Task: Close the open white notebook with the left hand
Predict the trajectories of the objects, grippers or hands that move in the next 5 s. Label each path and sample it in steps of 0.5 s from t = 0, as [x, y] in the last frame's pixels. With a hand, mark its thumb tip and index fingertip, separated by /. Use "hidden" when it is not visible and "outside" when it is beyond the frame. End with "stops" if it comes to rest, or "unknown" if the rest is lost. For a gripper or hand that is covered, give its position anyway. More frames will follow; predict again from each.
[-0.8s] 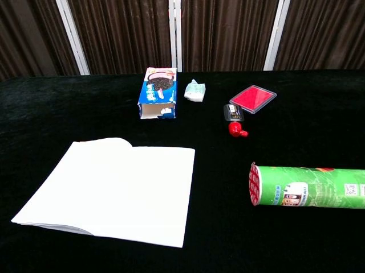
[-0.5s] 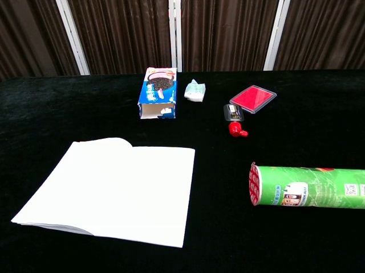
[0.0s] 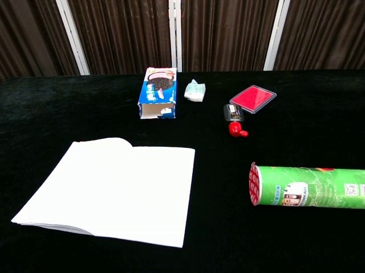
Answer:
white notebook: [113, 190] [113, 190] [113, 190] [113, 190] [113, 190] [114, 185] [114, 176] [126, 173] [139, 181] [145, 187] [147, 190]
left robot hand: outside outside [19, 225]/[59, 154] [34, 229]/[73, 164] [43, 228]/[79, 167] [44, 212]/[80, 159] [47, 189]/[84, 135] [80, 183]/[117, 117] [93, 184]/[127, 111] [83, 180]/[116, 105] [74, 177]/[108, 101]

